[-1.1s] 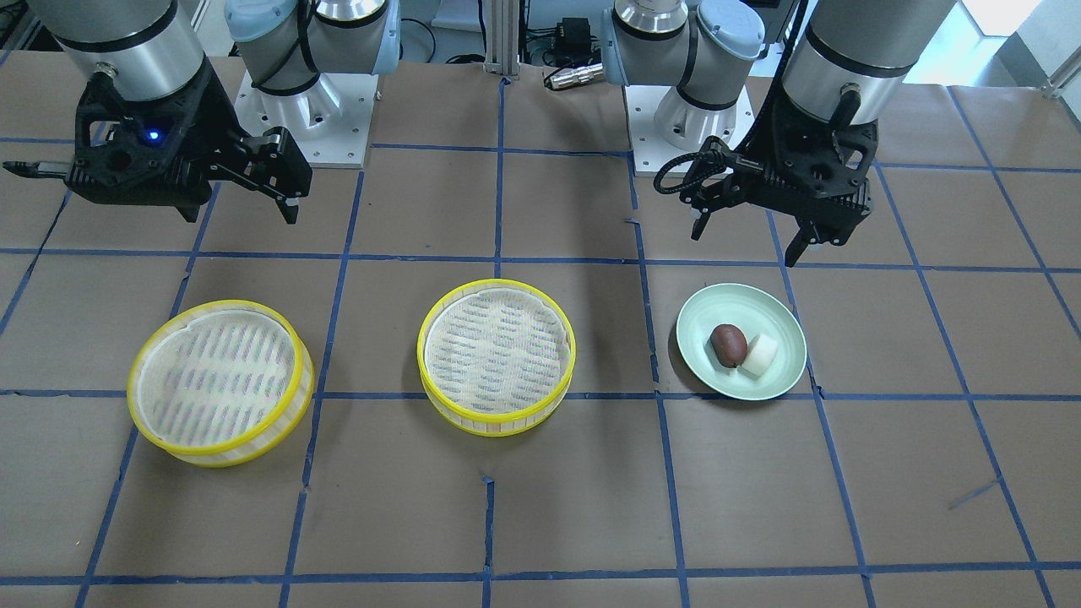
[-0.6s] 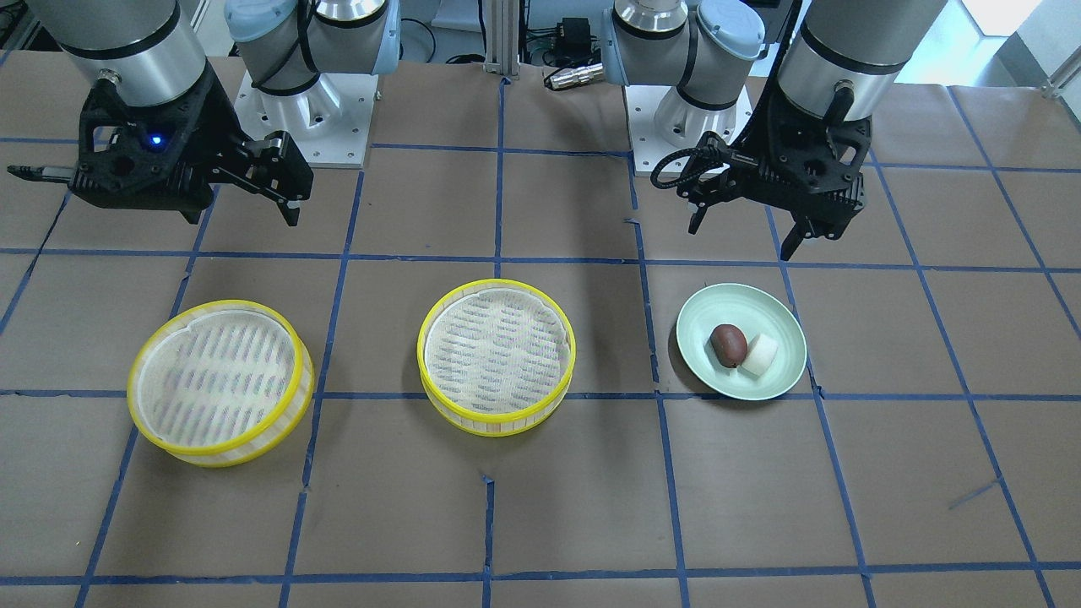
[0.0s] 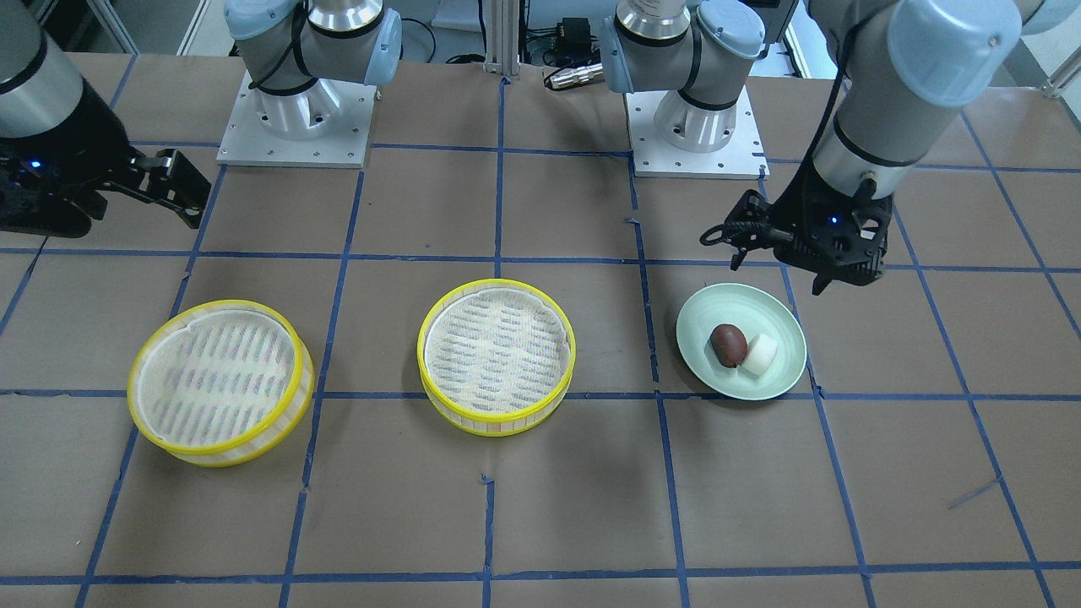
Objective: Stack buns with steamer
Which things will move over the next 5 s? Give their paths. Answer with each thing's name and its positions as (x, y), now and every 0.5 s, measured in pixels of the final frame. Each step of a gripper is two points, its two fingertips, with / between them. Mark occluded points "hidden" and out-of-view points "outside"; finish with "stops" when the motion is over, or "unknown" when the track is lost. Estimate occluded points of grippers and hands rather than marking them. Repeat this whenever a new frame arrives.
yellow-rimmed steamer tray: (220, 382) (220, 382) (220, 382) (220, 382) (216, 375) (204, 354) (193, 332) (189, 318) (197, 316) (249, 324) (319, 334)
white bun: (760, 355) (760, 355) hidden hidden hidden hidden hidden (652, 358) (552, 372) (520, 375) (515, 373)
robot's left gripper: (806, 287)/(733, 264) (821, 352)/(757, 337) (819, 359)/(759, 349) (801, 355)/(758, 352) (782, 355)/(763, 354) (777, 355)/(776, 355) (777, 346)/(775, 346) (631, 345)/(630, 345) (529, 347)/(527, 347) (538, 338)/(488, 338) (678, 369)/(613, 364)
robot's right gripper: (200, 224)/(112, 216) (121, 301)/(37, 305) (164, 371)/(96, 379) (168, 374)/(118, 379) (144, 380)/(138, 380) (134, 382)/(128, 383) (95, 345)/(89, 346) (104, 327)/(97, 328) (114, 327)/(107, 328) (131, 329)/(124, 330) (238, 336)/(231, 337)

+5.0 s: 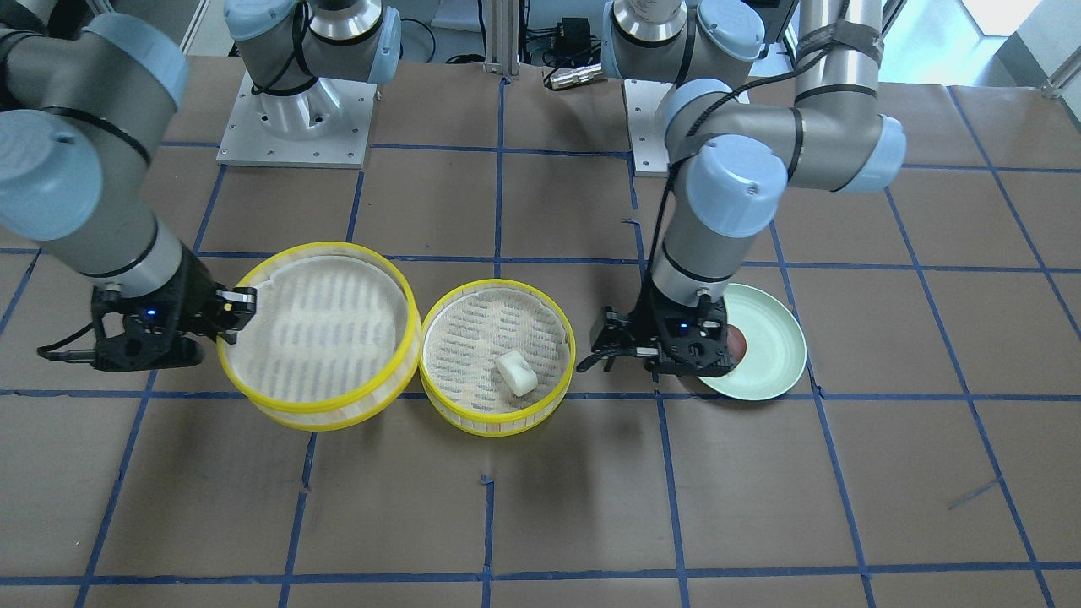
yellow-rimmed steamer tray: (319, 334) (433, 340) (487, 341) (495, 338) stops
brown bun: (728, 345) (728, 345) (731, 347) (739, 348) (760, 336) (739, 329) (663, 327) (587, 325) (552, 341) (529, 358) (527, 359)
robot's left gripper: (678, 369)/(613, 364) (760, 354)/(704, 347) (747, 349)/(704, 345) (738, 352)/(730, 352) (765, 339)/(757, 339) (760, 318)/(753, 318) (694, 312)/(687, 312) (557, 323)/(548, 323) (544, 334)/(495, 339) (558, 336)/(493, 340) (695, 308)/(621, 300)
robot's right gripper: (238, 336)/(231, 337) (372, 340)/(366, 340) (408, 338)/(402, 338) (413, 336)/(407, 336) (416, 335)/(410, 335) (419, 334)/(413, 334) (432, 333)/(398, 335) (405, 305)/(333, 304) (315, 242)/(232, 235) (306, 225)/(220, 219) (309, 221)/(222, 218)

